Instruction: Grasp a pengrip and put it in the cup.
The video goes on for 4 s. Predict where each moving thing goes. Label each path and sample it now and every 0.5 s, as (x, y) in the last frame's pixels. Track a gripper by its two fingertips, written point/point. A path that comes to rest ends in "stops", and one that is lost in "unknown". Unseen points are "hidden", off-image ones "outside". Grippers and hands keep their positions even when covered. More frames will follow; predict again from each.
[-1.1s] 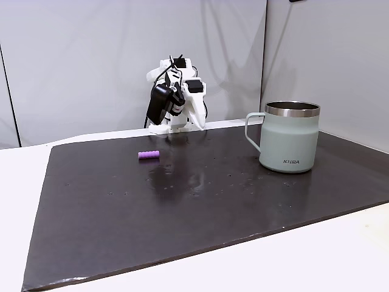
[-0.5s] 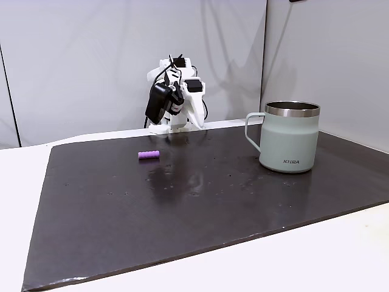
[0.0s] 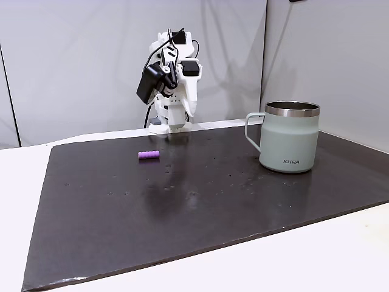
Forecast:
purple pen grip: (149, 155) (149, 155) (149, 155) (149, 155) (149, 155) (189, 119) (230, 83) (269, 62) (284, 82)
white robot gripper: (193, 116)/(191, 116) (170, 132)/(170, 130) (157, 145)/(158, 141) (146, 157)/(148, 150) (146, 159)/(148, 155) (189, 121)/(187, 119) (231, 83)/(226, 84) (270, 62)/(264, 65) (286, 82)/(280, 84)

